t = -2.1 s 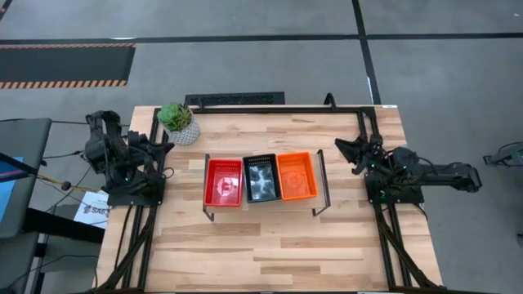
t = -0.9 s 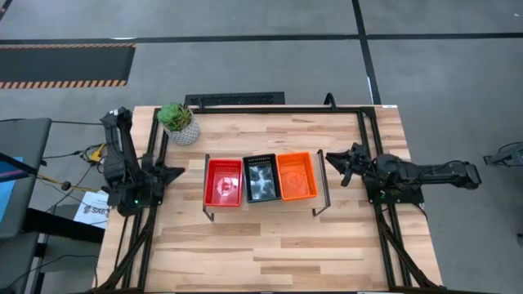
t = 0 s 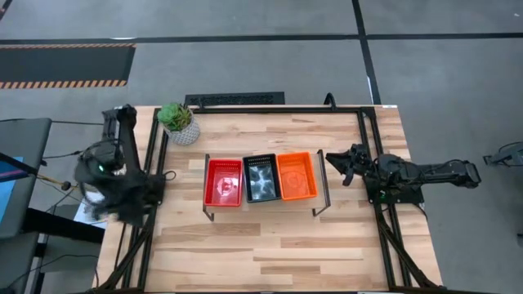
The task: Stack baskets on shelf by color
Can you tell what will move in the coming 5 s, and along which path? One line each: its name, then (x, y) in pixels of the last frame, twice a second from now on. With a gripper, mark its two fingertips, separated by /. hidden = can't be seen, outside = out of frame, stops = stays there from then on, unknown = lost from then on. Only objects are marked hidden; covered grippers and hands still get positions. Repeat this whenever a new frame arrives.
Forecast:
robot's left gripper: (150, 229)/(150, 229) (108, 233)/(108, 233) (126, 237)/(126, 237) (153, 235)/(153, 235) (174, 221)/(174, 221) (186, 212)/(186, 212) (191, 204)/(191, 204) (202, 177)/(202, 177) (204, 167)/(204, 167) stops

